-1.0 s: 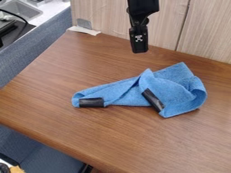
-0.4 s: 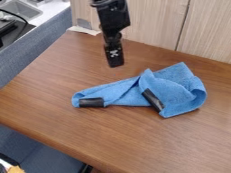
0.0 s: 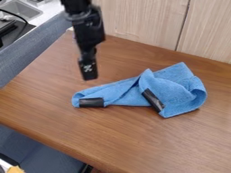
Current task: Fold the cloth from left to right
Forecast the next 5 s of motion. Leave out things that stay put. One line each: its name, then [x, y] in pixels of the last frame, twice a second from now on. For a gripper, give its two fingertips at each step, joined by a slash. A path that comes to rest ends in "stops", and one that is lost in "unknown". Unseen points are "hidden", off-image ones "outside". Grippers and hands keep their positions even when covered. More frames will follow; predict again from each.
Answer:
blue cloth with black tape: [152, 92] [152, 92] [152, 92] [152, 91] [148, 89] [153, 88] [163, 88] [172, 88] [174, 91] [175, 92] [174, 90]
black robot gripper: [91, 79]/[94, 68] [77, 100]/[81, 88] [75, 108]/[79, 97] [77, 105]/[79, 99] [71, 94]/[73, 90] [93, 82]/[94, 79] [136, 76]/[137, 72] [171, 73]/[172, 69] [175, 81]/[175, 78] [177, 87]/[177, 82] [171, 80]/[172, 72]

